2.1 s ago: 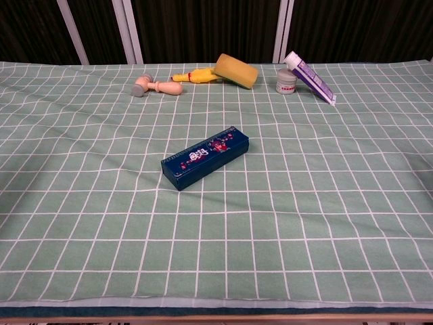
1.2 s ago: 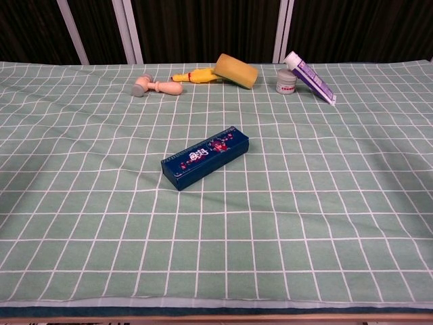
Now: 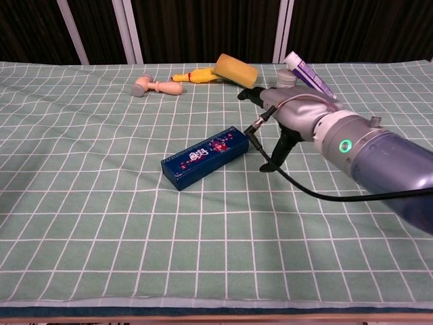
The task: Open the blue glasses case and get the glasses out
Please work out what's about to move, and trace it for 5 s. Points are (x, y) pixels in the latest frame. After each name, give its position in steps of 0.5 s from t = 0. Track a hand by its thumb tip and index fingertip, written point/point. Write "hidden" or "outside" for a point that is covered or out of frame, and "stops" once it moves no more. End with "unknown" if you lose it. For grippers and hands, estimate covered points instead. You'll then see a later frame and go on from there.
five-fingered robot hand: (261, 169)/(239, 97) (228, 183)/(208, 112) (202, 176)/(184, 105) (188, 167)/(172, 98) (178, 161)/(164, 95) (185, 173)/(177, 122) (187, 167)/(179, 131) (191, 167)/(181, 134) (193, 167)/(182, 135) (195, 165)/(183, 137) (199, 154)/(188, 130)

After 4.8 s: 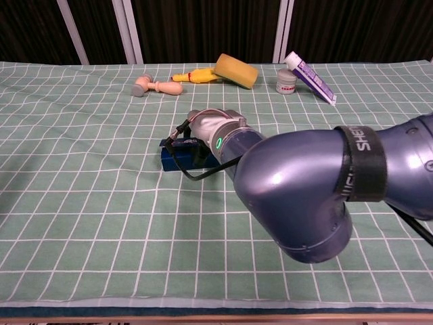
blue glasses case: (205, 152) (205, 148) (206, 146) (206, 146) (204, 148) (197, 155) (192, 171) (206, 176) (230, 180) (255, 180) (263, 179)
wire-framed glasses: hidden hidden hidden hidden hidden hidden hidden (223, 169) (238, 166) (254, 164) (259, 164)
five-fingered robot hand: (197, 162)/(185, 137) (203, 142)/(192, 119) (196, 122)/(184, 83) (210, 146)/(202, 108) (191, 179)/(181, 149) (181, 193)/(169, 165) (196, 213)/(183, 189) (241, 209)/(226, 191) (280, 201)/(267, 188) (307, 182)/(297, 173) (294, 159)/(283, 145)

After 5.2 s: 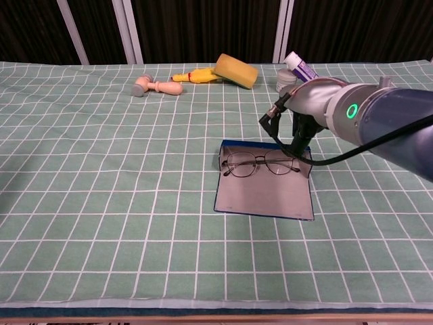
blue glasses case: (265, 179) (265, 179) (265, 179) (265, 179) (265, 180) (264, 181) (263, 174) (254, 154) (249, 150) (249, 140) (255, 125)
wire-framed glasses: (260, 164) (260, 164) (260, 164) (260, 164) (261, 164) (261, 165) (256, 157) (247, 138) (250, 161) (260, 199) (260, 199)
five-fingered robot hand: (287, 151)/(274, 135) (284, 148)/(277, 133) (277, 153)/(271, 138) (278, 154)/(272, 140) (279, 155)/(276, 142) (279, 155)/(276, 143) (273, 146)/(270, 133) (264, 125)/(261, 111) (262, 124)/(260, 109) (263, 116)/(262, 97) (268, 101)/(269, 73)

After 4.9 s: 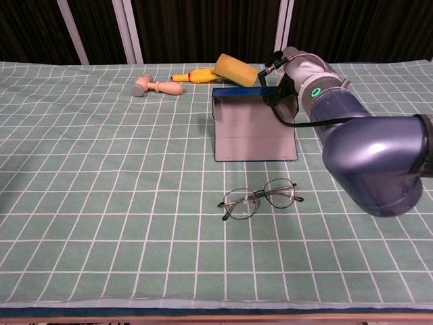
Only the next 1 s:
five-fingered robot hand: (267, 100)/(267, 71) (278, 108)/(285, 85) outside

